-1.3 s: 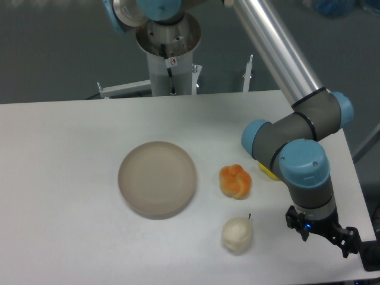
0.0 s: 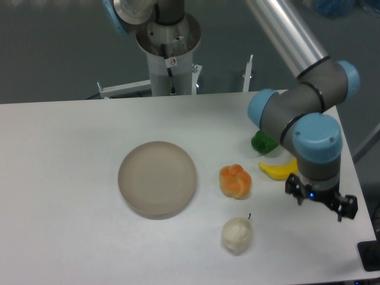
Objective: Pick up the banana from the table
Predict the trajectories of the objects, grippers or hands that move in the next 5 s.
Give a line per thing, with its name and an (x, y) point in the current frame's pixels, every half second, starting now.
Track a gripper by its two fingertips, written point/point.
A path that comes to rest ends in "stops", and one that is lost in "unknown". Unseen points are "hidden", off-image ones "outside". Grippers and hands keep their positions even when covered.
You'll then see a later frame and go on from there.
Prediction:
yellow banana: (286, 167) (286, 167) (286, 167) (286, 167) (286, 167) (286, 168) (286, 169) (286, 172) (287, 175) stops
gripper: (339, 216)/(302, 201) (332, 185)/(300, 169) (321, 179)/(293, 161) (312, 178)/(285, 160) (307, 179)/(281, 161) (302, 178)/(278, 162) (299, 177)/(284, 166) (298, 176)/(284, 166) (301, 177)/(288, 168) (301, 177)/(289, 169) (302, 176)/(292, 170)

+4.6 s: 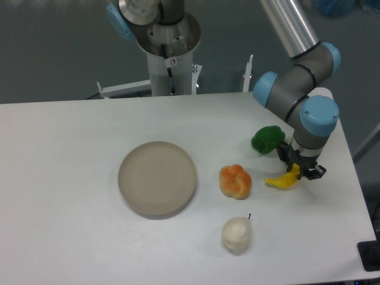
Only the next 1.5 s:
yellow banana: (287, 176) (289, 176) (295, 183) (299, 186)
gripper: (301, 177)/(289, 169) (302, 176)/(292, 170) (310, 178)/(300, 172) (316, 195)/(305, 188)

